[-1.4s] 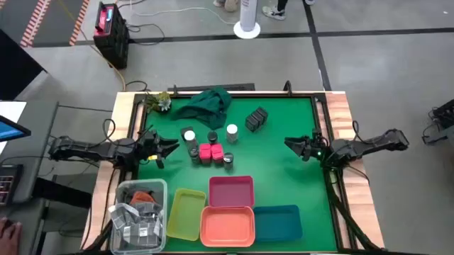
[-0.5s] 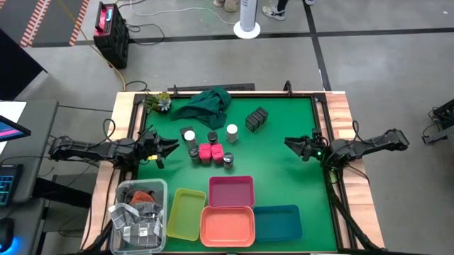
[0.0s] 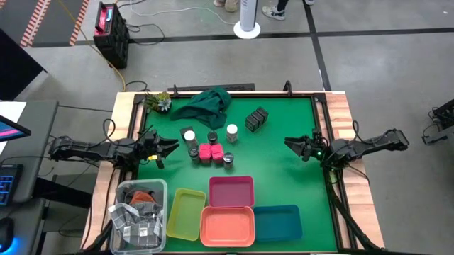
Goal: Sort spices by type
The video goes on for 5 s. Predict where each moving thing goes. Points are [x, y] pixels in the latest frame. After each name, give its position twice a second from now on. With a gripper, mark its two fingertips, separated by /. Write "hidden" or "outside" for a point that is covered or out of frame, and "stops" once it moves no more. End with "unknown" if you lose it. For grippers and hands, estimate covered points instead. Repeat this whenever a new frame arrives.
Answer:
robot's left gripper: [179, 142]/[180, 145] [179, 142]/[180, 145] [178, 139]/[178, 140] [177, 136]/[177, 136] [169, 121]/[171, 122] [179, 122]/[184, 127] [191, 128]/[195, 139] [192, 129]/[192, 140] [191, 132]/[192, 143] [190, 136]/[191, 144] [189, 127]/[191, 135]
robot's right gripper: [284, 142]/[285, 138] [284, 142]/[285, 138] [287, 134]/[286, 134] [293, 120]/[291, 121] [288, 121]/[293, 114] [265, 122]/[271, 112] [267, 126]/[272, 113] stops

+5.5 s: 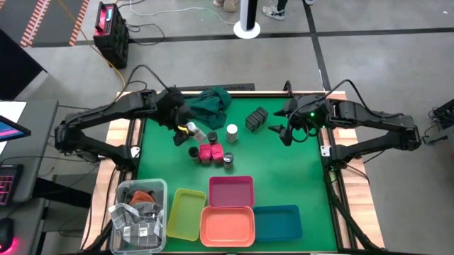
white-capped spice jar: [196, 132] [194, 164] [194, 183] [194, 195] hidden hidden hidden hidden [190, 199] stops
robot's left gripper: [191, 127]/[193, 135] [190, 158]/[192, 167] [190, 177]/[192, 187] [189, 188]/[190, 198] [183, 187]/[185, 197] [183, 189]/[186, 199] [184, 187]/[188, 198] [185, 186]/[189, 197] [191, 165]/[197, 179] [213, 133]/[218, 145] [227, 124]/[232, 135]
robot's right gripper: [268, 127]/[274, 113] [268, 123]/[275, 110] [266, 129]/[272, 116] [263, 136]/[269, 122] [263, 135]/[269, 121] [263, 135]/[268, 121] [263, 135]/[268, 121] [263, 136]/[268, 121] [263, 135]/[268, 121] [270, 137]/[277, 124] [285, 135]/[294, 124]

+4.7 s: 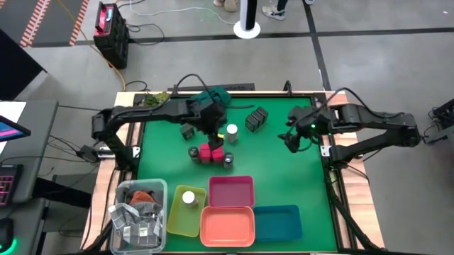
white-capped spice jar: [232, 133] [232, 133] [232, 133] [232, 133] [231, 131] [220, 130] [202, 174] [193, 210] [189, 220] hidden hidden
robot's left gripper: [220, 129]/[224, 140] [231, 117]/[236, 128] [234, 121]/[239, 132] [231, 125]/[236, 136] [231, 126]/[234, 133] [220, 123]/[224, 130] [196, 178]/[197, 188] [192, 211]/[193, 223] [187, 212]/[190, 223] [188, 210]/[191, 221] [185, 208]/[190, 221]
robot's right gripper: [279, 136]/[287, 124] [284, 135]/[294, 125] [282, 137]/[291, 126] [282, 136]/[291, 125] [282, 136]/[291, 125] [281, 136]/[290, 124] [279, 128]/[287, 115] [277, 130]/[285, 116] [276, 135]/[283, 120] stops

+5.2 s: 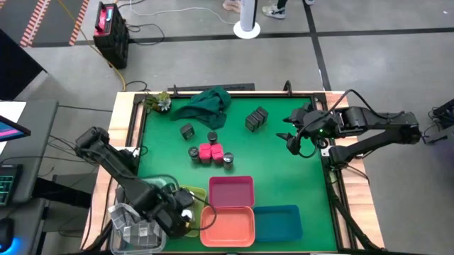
black rectangular spice tin: [187, 132] [187, 132] [187, 132] [187, 132] [187, 132] [188, 130] [202, 128] [219, 174] [221, 193] [219, 190] [219, 188]
robot's left gripper: [184, 205]/[189, 218] [183, 155]/[190, 166] [180, 128]/[187, 137] [182, 122]/[189, 130] [183, 128]/[190, 137] [186, 124]/[189, 128] [200, 125]/[202, 130] [214, 169]/[217, 174] [221, 188]/[222, 194] [221, 187]/[222, 193] [215, 181]/[217, 193]
robot's right gripper: [276, 135]/[283, 120] [268, 139]/[274, 125] [258, 141]/[264, 127] [258, 131]/[266, 119] [258, 130]/[266, 118] [258, 130]/[266, 118] [268, 123]/[276, 111] [269, 118]/[278, 107] [274, 134]/[280, 121] [279, 147]/[284, 133] [278, 148]/[283, 134]

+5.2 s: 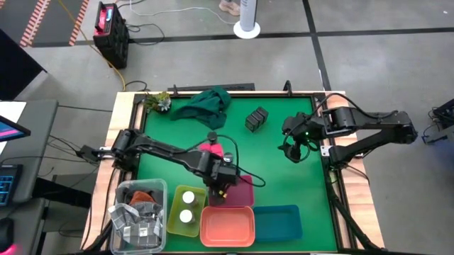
black rectangular spice tin: [260, 115] [260, 115] [260, 115] [260, 115] [260, 115] [260, 115] [263, 117] [271, 122] [274, 123] stops
robot's left gripper: [217, 180]/[219, 192] [221, 151]/[224, 163] [203, 135]/[210, 146] [195, 126]/[202, 136] [195, 126]/[202, 136] [195, 127]/[202, 138] [194, 128]/[201, 138] [194, 128]/[201, 139] [195, 131]/[201, 141] [196, 134]/[201, 145] [196, 135]/[201, 146]
robot's right gripper: [278, 148]/[283, 134] [275, 140]/[280, 126] [263, 119]/[271, 109] [258, 108]/[267, 99] [257, 107]/[265, 99] [251, 105]/[260, 97] [258, 111]/[267, 103] [265, 118]/[273, 109] [273, 121]/[280, 111] [272, 127]/[280, 115] [271, 128]/[277, 119]

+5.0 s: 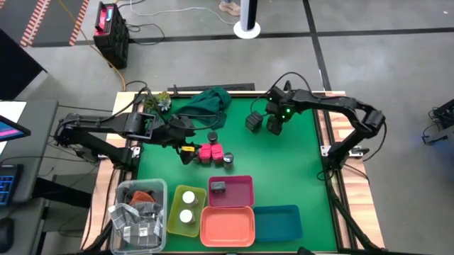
black rectangular spice tin: [274, 125] [276, 129] [275, 139] [254, 169] [231, 186] [222, 194] stops
robot's left gripper: [196, 135]/[201, 146] [193, 129]/[199, 140] [192, 123]/[198, 133] [190, 116]/[197, 124] [186, 112]/[193, 120] [185, 113]/[190, 122] [188, 115]/[192, 124] [187, 114]/[192, 122] stops
robot's right gripper: [271, 128]/[277, 119] [276, 131]/[279, 125] [276, 143]/[278, 136] [257, 176]/[256, 167] [232, 192]/[230, 183] [225, 203]/[223, 194] [222, 196]/[220, 187] [222, 195]/[221, 186] [221, 192]/[219, 184] [222, 198]/[221, 189] [220, 197]/[220, 185]

